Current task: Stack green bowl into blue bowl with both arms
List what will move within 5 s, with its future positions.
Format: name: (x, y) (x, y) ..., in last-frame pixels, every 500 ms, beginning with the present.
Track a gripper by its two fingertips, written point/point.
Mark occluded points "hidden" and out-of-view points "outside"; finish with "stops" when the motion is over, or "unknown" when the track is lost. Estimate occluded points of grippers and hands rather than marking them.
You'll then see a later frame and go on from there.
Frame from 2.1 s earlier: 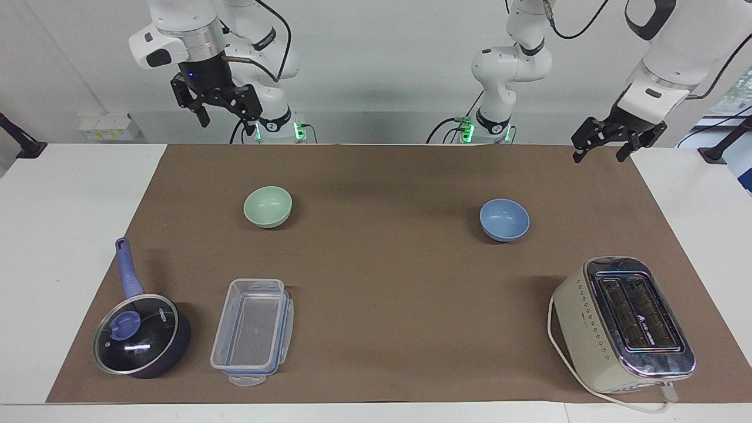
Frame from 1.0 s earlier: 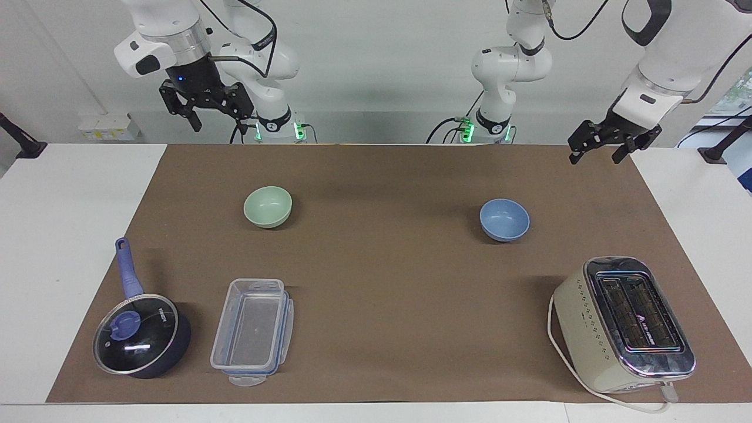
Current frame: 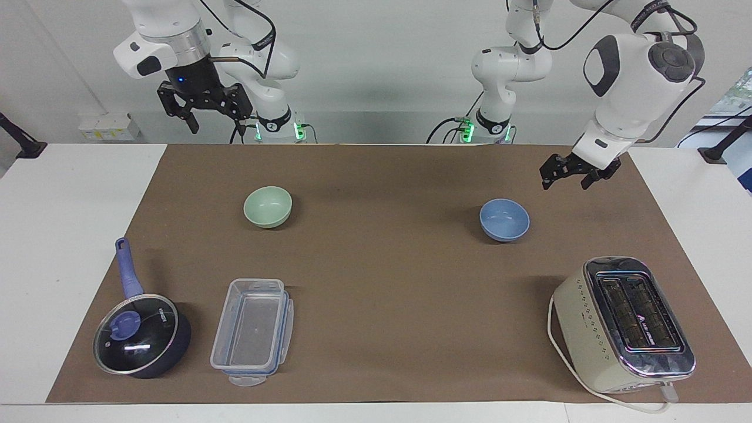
blue bowl: (504, 220) (504, 220) (504, 220) (503, 220) (502, 220) (498, 222) (504, 215) (502, 200) (463, 200) (427, 203) (411, 204)
robot's left gripper: (549, 186)/(584, 185) (528, 201)/(562, 200) (513, 217)/(543, 217) (507, 224)/(535, 224) (513, 225)/(516, 225) (517, 225)/(519, 225) (532, 212)/(534, 212) (526, 205)/(528, 205) (482, 207)/(484, 208) (443, 210)/(445, 210) (426, 210)/(428, 210)

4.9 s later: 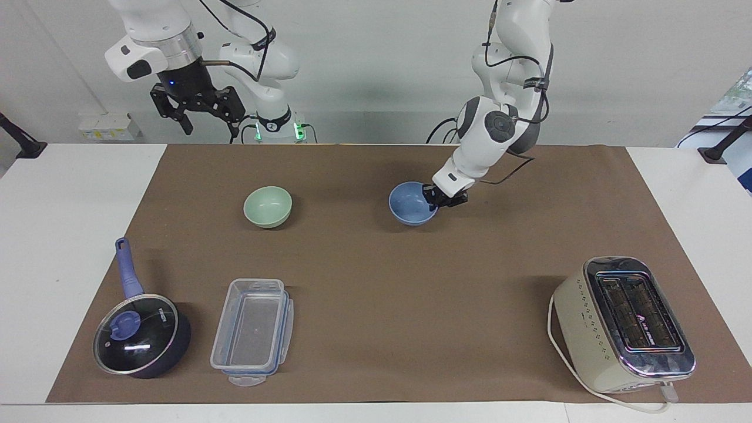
robot's left gripper: (428, 210)/(430, 210) (420, 210)/(432, 212) (431, 211)/(459, 214) (472, 209)/(503, 212) (540, 193)/(575, 196) (580, 183)/(618, 182) (589, 170)/(629, 169) (588, 169)/(628, 168) (590, 161)/(630, 159) stops
robot's right gripper: (191, 132)/(235, 134) (192, 131)/(235, 134) (191, 131)/(235, 133) (188, 137)/(231, 138) (193, 166)/(234, 165) (212, 191)/(248, 188) (223, 207)/(254, 202) (231, 216)/(261, 211) (236, 217)/(265, 211) (252, 213)/(266, 210) (257, 212)/(258, 211)

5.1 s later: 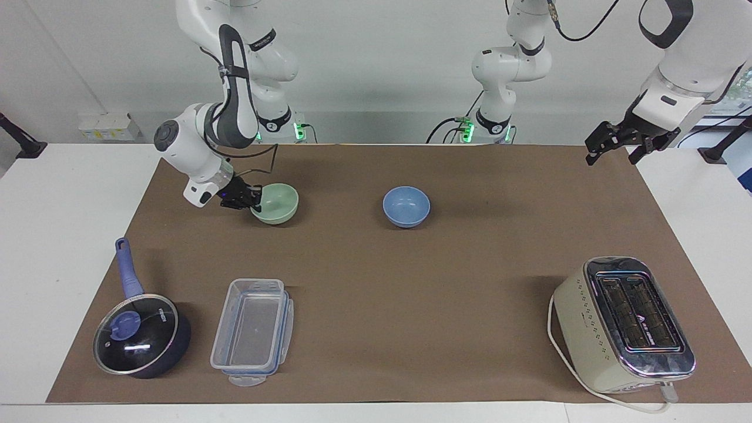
green bowl: (275, 203) (297, 195) (354, 192) (402, 192) (406, 195) (408, 197) (407, 202) stops
robot's right gripper: (256, 211)/(258, 210) (294, 199)/(296, 199) (352, 186)/(353, 186) (381, 196)/(382, 196) (388, 193)/(390, 193) (387, 198)/(389, 198) (384, 198)/(392, 198) (383, 198)/(396, 198) (339, 187)/(370, 186) (251, 165)/(288, 166) (210, 137)/(253, 141)

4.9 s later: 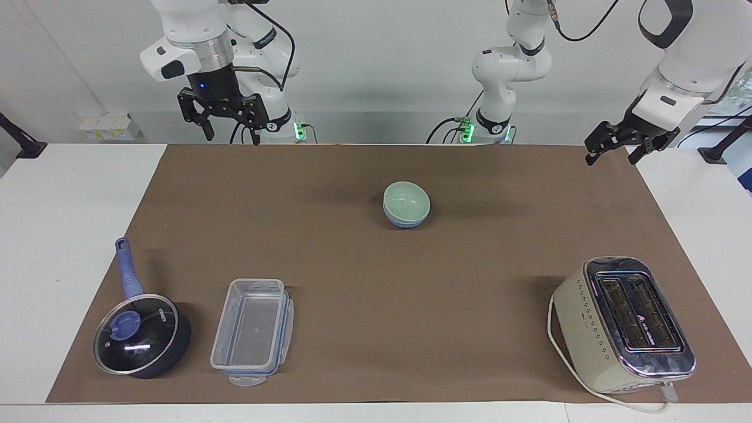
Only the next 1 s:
robot's right gripper: (213, 138)/(256, 142) (205, 141)/(250, 143) (197, 141)/(240, 144)

